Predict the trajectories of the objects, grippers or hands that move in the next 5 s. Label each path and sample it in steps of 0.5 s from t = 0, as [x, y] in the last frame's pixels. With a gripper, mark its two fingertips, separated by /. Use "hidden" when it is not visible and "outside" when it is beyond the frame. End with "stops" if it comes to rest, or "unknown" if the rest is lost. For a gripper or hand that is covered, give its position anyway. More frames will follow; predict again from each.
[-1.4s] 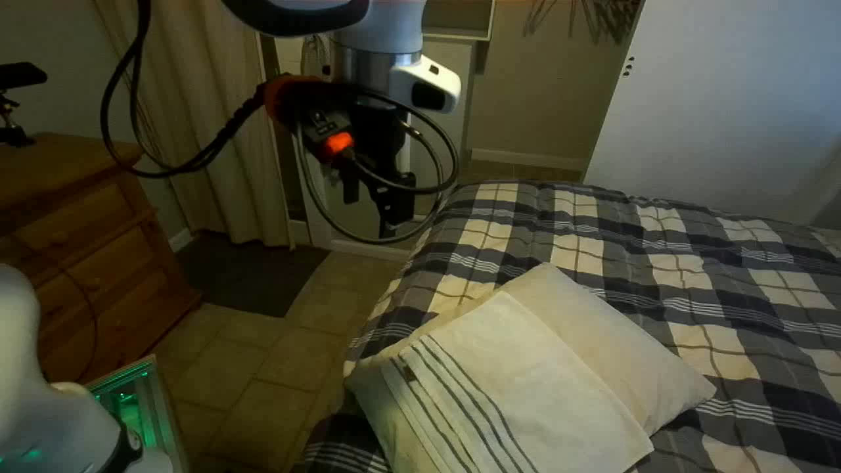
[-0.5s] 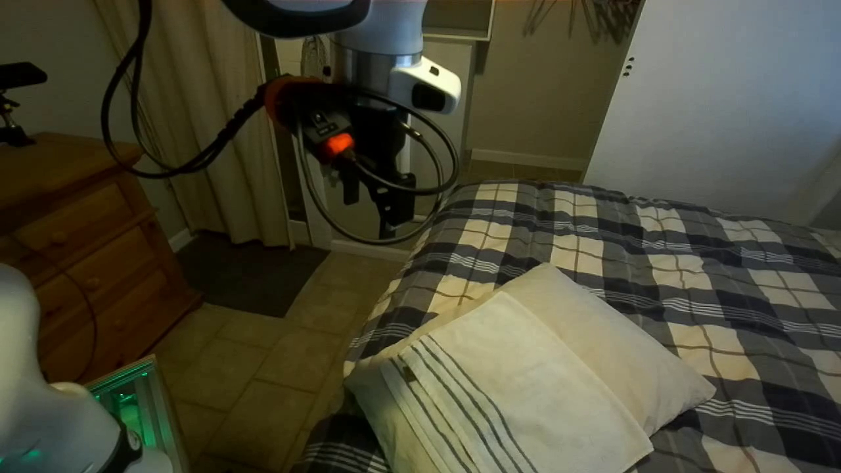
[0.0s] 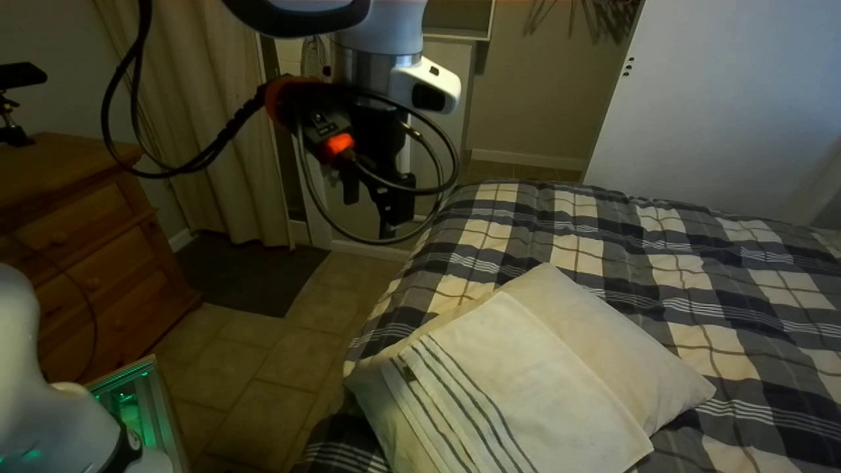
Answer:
gripper: [389, 240]/[356, 206] [393, 255]/[362, 224] [396, 260]/[364, 230] [430, 257]/[391, 243] [414, 310]/[386, 281] [413, 319]/[385, 289] [427, 343]/[399, 315] [421, 364]/[394, 339] [421, 366]/[406, 354] [422, 364]/[409, 354] [419, 363]/[392, 344]

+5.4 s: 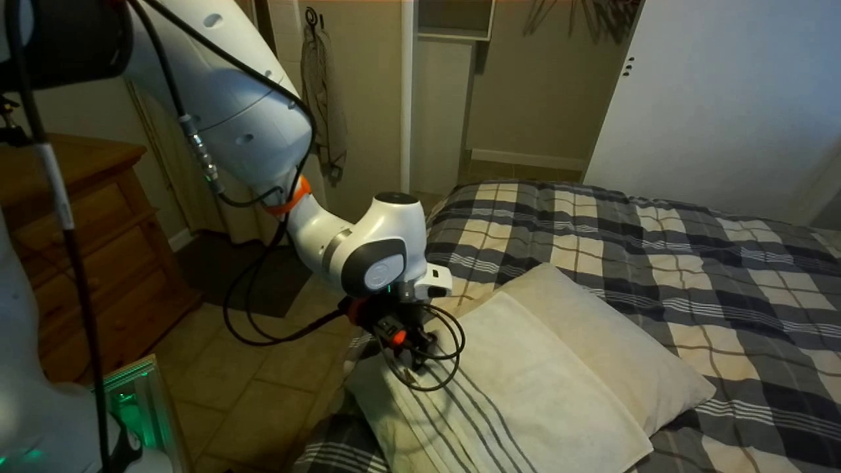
white striped towel: [509, 405] [509, 405] [521, 402] [528, 401] [523, 401] stops
gripper: [418, 368]/[400, 355] [417, 365]/[414, 363] [461, 340]/[457, 339] [468, 325]/[464, 324] [459, 335]/[455, 334] [460, 338]/[454, 336] [461, 339]/[453, 336] [459, 338]/[455, 337] [463, 339]/[450, 335] stops

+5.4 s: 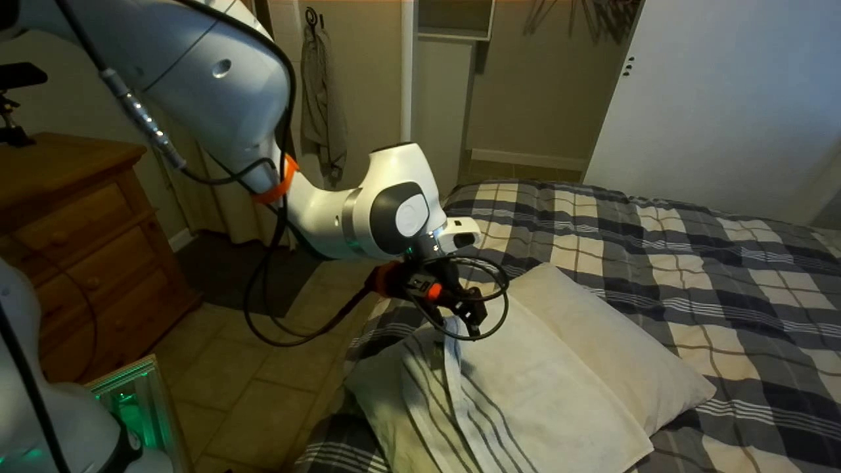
white striped towel: [515, 402] [515, 402] [516, 401] [520, 395] [523, 384] [523, 381] [523, 381] [527, 378] [533, 374] [538, 371] [542, 368]
gripper: [475, 337]/[442, 327] [472, 342]/[456, 336] [475, 333]/[474, 333] [506, 287]/[505, 288] [546, 245]/[544, 245] [546, 242]/[544, 242] [547, 243]/[545, 243] [565, 233]/[563, 233] [584, 226]/[582, 227] [592, 226]/[590, 227] [605, 208]/[603, 209]

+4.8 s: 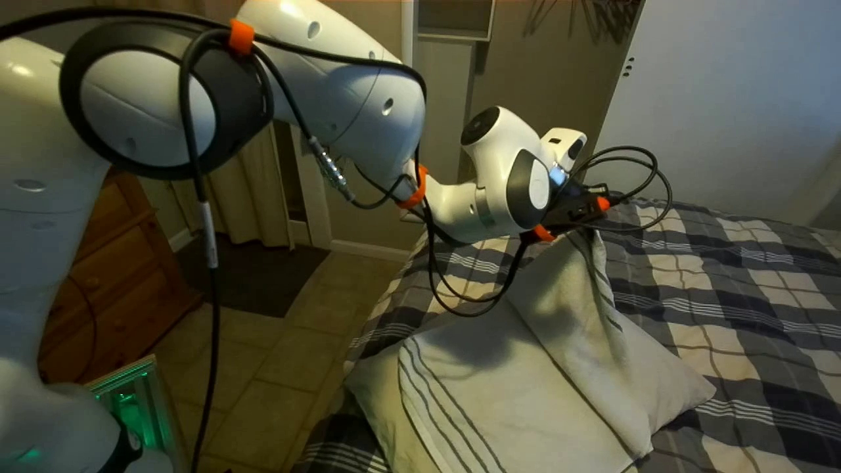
gripper: [594, 222]/[592, 222] [616, 196]/[614, 197] [629, 205]/[626, 206] [636, 190]/[613, 201] [641, 175]/[599, 193] [624, 205]/[583, 210] [619, 221]/[579, 217] [580, 239]/[543, 226] [534, 273]/[501, 254] [515, 288]/[484, 268] [490, 306]/[462, 284]

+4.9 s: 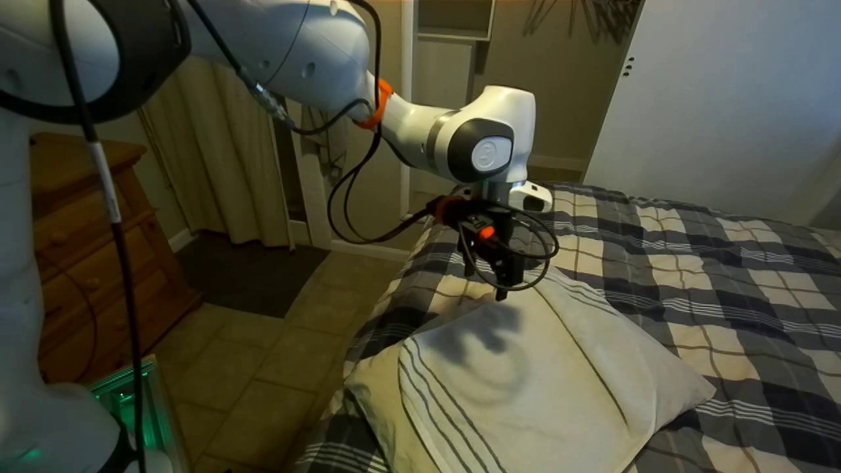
gripper: [501, 300]/[472, 278] [463, 314]/[437, 294] [462, 326]/[433, 310] [452, 321]/[425, 305] [417, 322]/[394, 309] [422, 324]/[395, 318] [440, 317]/[411, 313] [442, 312]/[415, 306] [441, 312]/[414, 305] [441, 312]/[414, 306] [439, 322]/[415, 316]

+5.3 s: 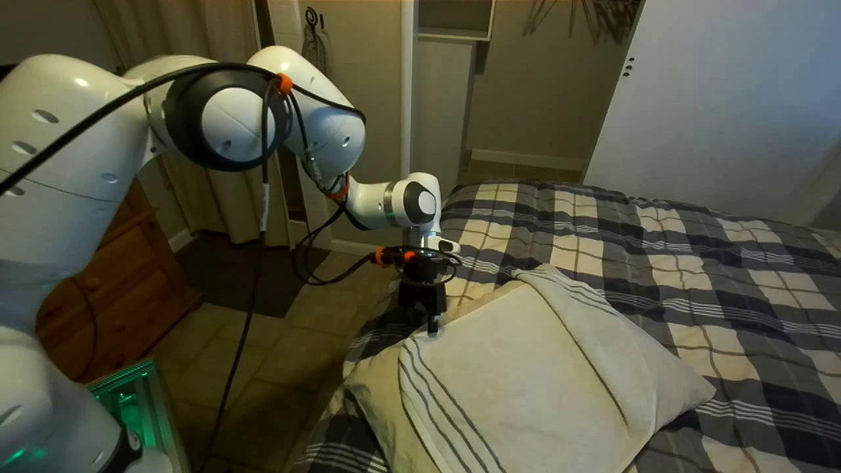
white striped towel: [535, 380] [535, 380] [535, 380] [534, 380] [533, 380] [530, 380] [523, 380] [518, 380] [512, 380] stops
gripper: [434, 331]/[412, 326] [434, 332]/[414, 329] [430, 338]/[410, 336] [422, 347]/[414, 346] [410, 353]/[409, 353] [398, 355]/[397, 354] [380, 361]/[378, 361] [362, 368]/[360, 368] [355, 373]/[353, 372] [341, 370]/[340, 369] [348, 372]/[342, 370]

